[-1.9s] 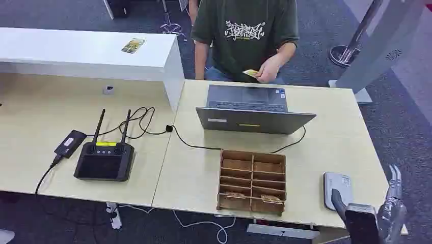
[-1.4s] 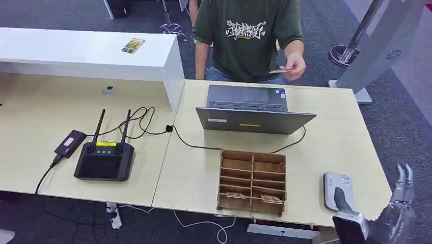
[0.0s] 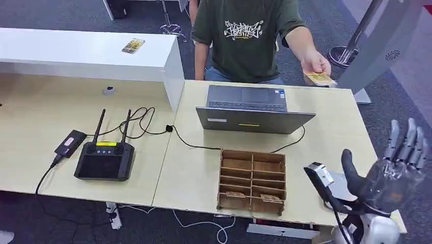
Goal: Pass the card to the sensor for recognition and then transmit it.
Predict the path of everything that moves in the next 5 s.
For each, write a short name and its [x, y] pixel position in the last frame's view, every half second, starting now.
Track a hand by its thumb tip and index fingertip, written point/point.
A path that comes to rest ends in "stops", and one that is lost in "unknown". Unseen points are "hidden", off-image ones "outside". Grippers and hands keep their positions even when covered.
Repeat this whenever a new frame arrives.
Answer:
yellow card: [320, 79] [305, 73] [300, 69] [311, 70] [317, 65] [316, 59] [312, 60] [299, 64] [310, 65] [324, 73] [330, 99]
robot hand: [346, 151]/[394, 121] [312, 102]/[341, 59] [298, 74]/[314, 22] [309, 77]/[325, 23] [316, 72]/[327, 31] [319, 63]/[322, 47] [316, 63]/[316, 54] [306, 64]/[310, 54] [316, 65]/[321, 55] [331, 72]/[337, 63] [337, 99]/[342, 90]
human hand on the right: [319, 72]/[325, 75] [303, 68]/[302, 71] [297, 66]/[296, 69] [306, 65]/[313, 68] [314, 61]/[322, 62] [314, 56]/[322, 58] [309, 58]/[305, 64] [296, 61]/[291, 72] [297, 65]/[291, 74] [296, 92]/[293, 94] [296, 95]/[295, 98]

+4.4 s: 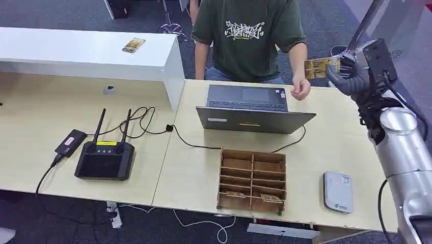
yellow card: [323, 67] [329, 94] [335, 120] [340, 142] [343, 147] [342, 150] [342, 151] [345, 154] [350, 161] [348, 164] [340, 163]
robot hand: [329, 67]/[335, 57] [336, 93]/[341, 85] [342, 120]/[346, 112] [348, 143]/[351, 135] [351, 148]/[354, 141] [350, 150]/[353, 143] [348, 151]/[352, 144] [352, 154]/[355, 146] [358, 162]/[361, 154] [356, 166]/[359, 158] [347, 164]/[350, 156]
human hand on the right: [296, 92]/[293, 94] [296, 95]/[295, 98] [295, 98]/[296, 101] stops

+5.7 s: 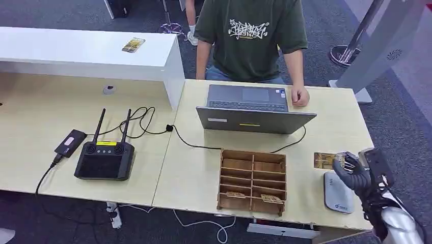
yellow card: [329, 161] [340, 173] [348, 183] [343, 184] [338, 183] [353, 183] [354, 184] [349, 191] [350, 194] [351, 189] [352, 181]
robot hand: [335, 162]/[338, 154] [347, 173]/[349, 166] [355, 182]/[358, 175] [351, 184]/[353, 176] [345, 183]/[347, 175] [361, 182]/[362, 174] [361, 183]/[362, 176] [355, 190]/[356, 182] [355, 193]/[357, 186] [357, 189]/[359, 183] [359, 179]/[361, 172]

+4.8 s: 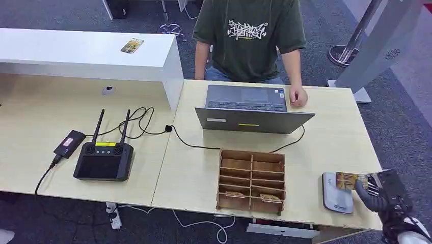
yellow card: [352, 181] hidden hidden hidden hidden [317, 53] [302, 45] [290, 50] [290, 51] [247, 42] [200, 32]
robot hand: [358, 182]/[360, 175] [360, 175]/[362, 168] [362, 167]/[364, 160] [350, 135]/[353, 128] [335, 97]/[338, 89] [320, 59]/[324, 51] [302, 49]/[306, 40] [292, 53]/[294, 44] [292, 54]/[293, 44] [288, 63]/[292, 36] [283, 73]/[291, 28]
human hand on the right: [292, 100]/[295, 104] [299, 90]/[301, 96] [306, 80]/[307, 87] [309, 67]/[305, 79] [312, 53]/[303, 72] [315, 40]/[300, 65] [290, 43]/[292, 56] [281, 48]/[287, 57] [280, 50]/[287, 57] [244, 41]/[249, 47] [205, 31]/[208, 38]

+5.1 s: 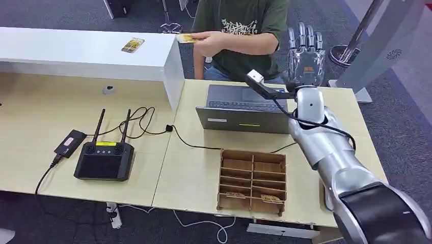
yellow card: [188, 38] [163, 47] stops
robot hand: [283, 73]/[291, 28] [289, 66]/[302, 20] [284, 81]/[304, 36] [290, 89]/[317, 46] [296, 98]/[329, 57] [300, 114]/[336, 75] [303, 135]/[339, 100] [306, 152]/[342, 119] [311, 166]/[351, 135] [314, 177]/[357, 148] [315, 188]/[356, 158]
human hand on the right: [191, 36]/[196, 42] [168, 35]/[170, 47] [206, 46]/[208, 55] [233, 63]/[235, 70] [253, 78]/[257, 82] stops

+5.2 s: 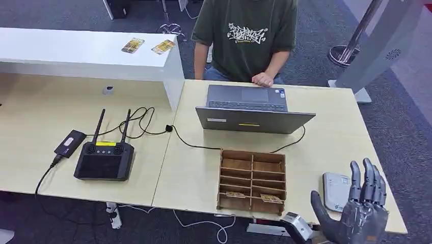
robot hand: [315, 192]/[354, 162] [313, 198]/[351, 166] [297, 207]/[315, 169] [295, 213]/[300, 173] [294, 215]/[296, 175] [289, 227]/[293, 185] [274, 232]/[279, 189] [254, 229]/[261, 187] [255, 220]/[260, 180] [261, 216]/[263, 178] [267, 216]/[266, 179]
human hand on the right: [253, 78]/[257, 82] [253, 78]/[257, 82] [254, 78]/[258, 82] [266, 82]/[270, 87] [282, 91]/[289, 95] stops

